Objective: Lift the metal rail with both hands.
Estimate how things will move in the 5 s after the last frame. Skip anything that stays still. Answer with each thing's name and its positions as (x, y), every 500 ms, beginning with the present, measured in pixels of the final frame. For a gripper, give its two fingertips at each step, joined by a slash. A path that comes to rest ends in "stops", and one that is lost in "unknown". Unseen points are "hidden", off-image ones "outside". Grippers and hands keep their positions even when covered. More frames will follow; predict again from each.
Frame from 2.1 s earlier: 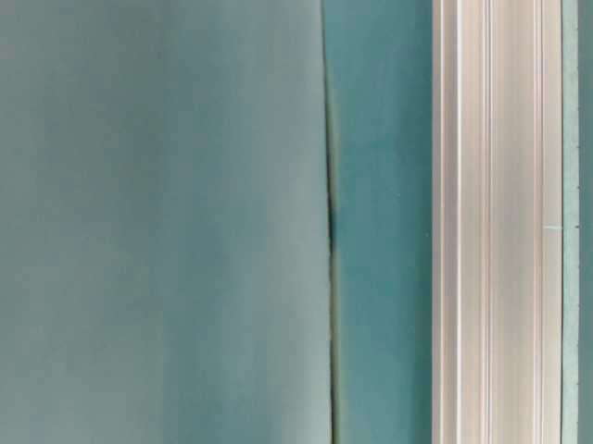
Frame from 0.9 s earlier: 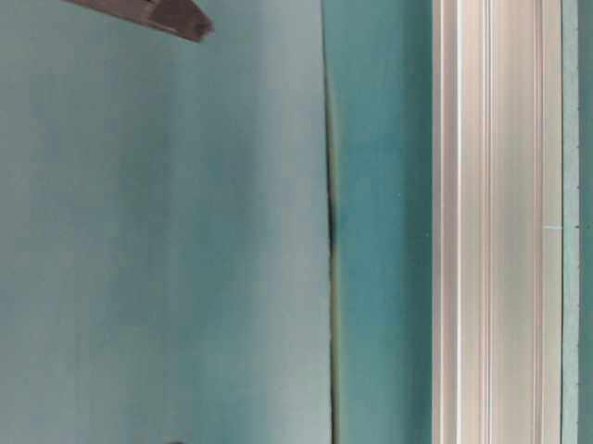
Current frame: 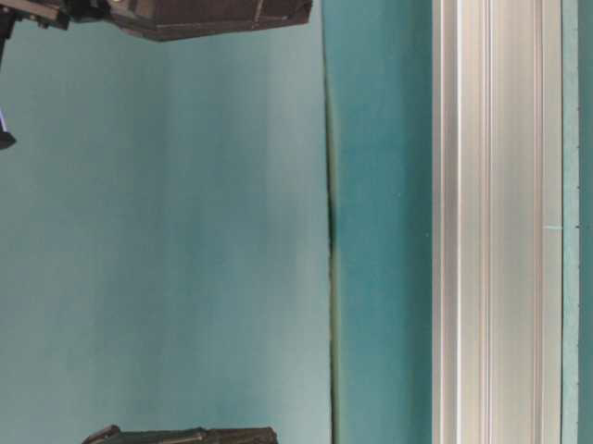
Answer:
aluminium rail: (498, 225) (498, 225) (498, 225) (498, 225) (498, 225) (498, 225) (497, 225) (490, 224) (460, 222) (305, 229) (157, 236)
left gripper: (276, 437)/(276, 442) (292, 442)/(298, 442) (354, 442)/(377, 442) (404, 435)/(436, 442) (450, 429)/(493, 442) (497, 441)/(548, 442) (506, 440)/(551, 442) (517, 442)/(544, 442) (491, 442)/(517, 442) outside outside
right gripper: (308, 15)/(311, 5) (329, 19)/(349, 1) (372, 18)/(409, 0) (412, 19)/(459, 0) (451, 27)/(508, 0) (497, 32)/(568, 0) (507, 25)/(567, 0) (514, 16)/(548, 0) (483, 13)/(515, 0) (336, 9)/(364, 0) (193, 10)/(218, 0)

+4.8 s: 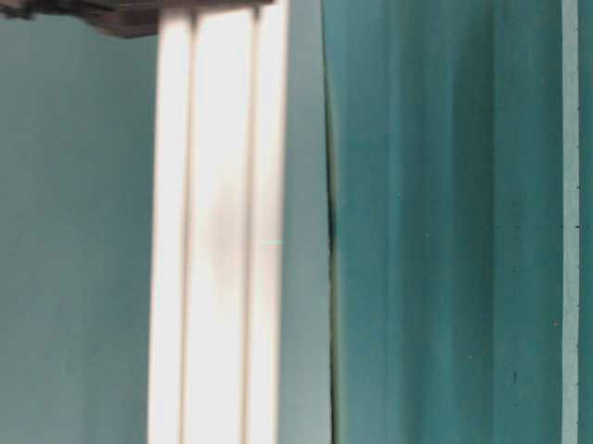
aluminium rail: (218, 235) (76, 237) (15, 232) hidden hidden (11, 230) (128, 227) (277, 228) (370, 230) (450, 232) (484, 227)
left gripper: outside outside outside outside outside outside outside outside outside (484, 442)/(511, 442) (509, 442)/(537, 442)
right gripper: (250, 11)/(276, 0) (116, 9)/(140, 0) outside outside outside outside (185, 2)/(213, 0) (301, 9)/(327, 0) (394, 16)/(423, 2) (474, 23)/(505, 4) (507, 19)/(538, 1)

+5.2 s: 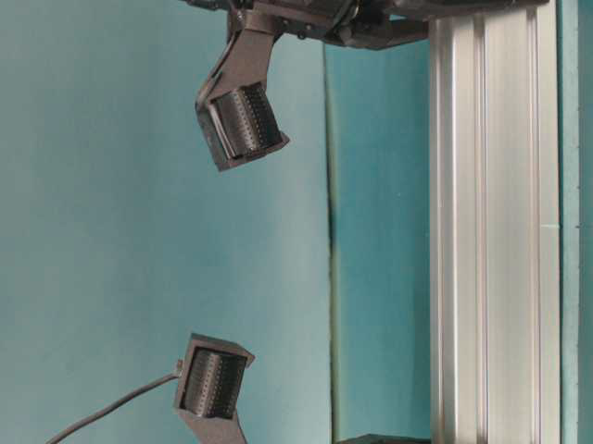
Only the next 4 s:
left gripper: (521, 442)/(549, 442) (522, 442)/(549, 442) (522, 442)/(549, 442) (517, 442)/(552, 442) (502, 438)/(549, 442) (441, 432)/(485, 442) (274, 418)/(293, 442) (160, 413)/(172, 428) (48, 409)/(53, 413)
right gripper: (517, 17)/(549, 0) (519, 13)/(550, 0) (519, 13)/(550, 0) (516, 16)/(557, 0) (504, 20)/(565, 0) (453, 26)/(506, 6) (298, 52)/(326, 30) (187, 42)/(205, 29) (79, 31)/(86, 27)

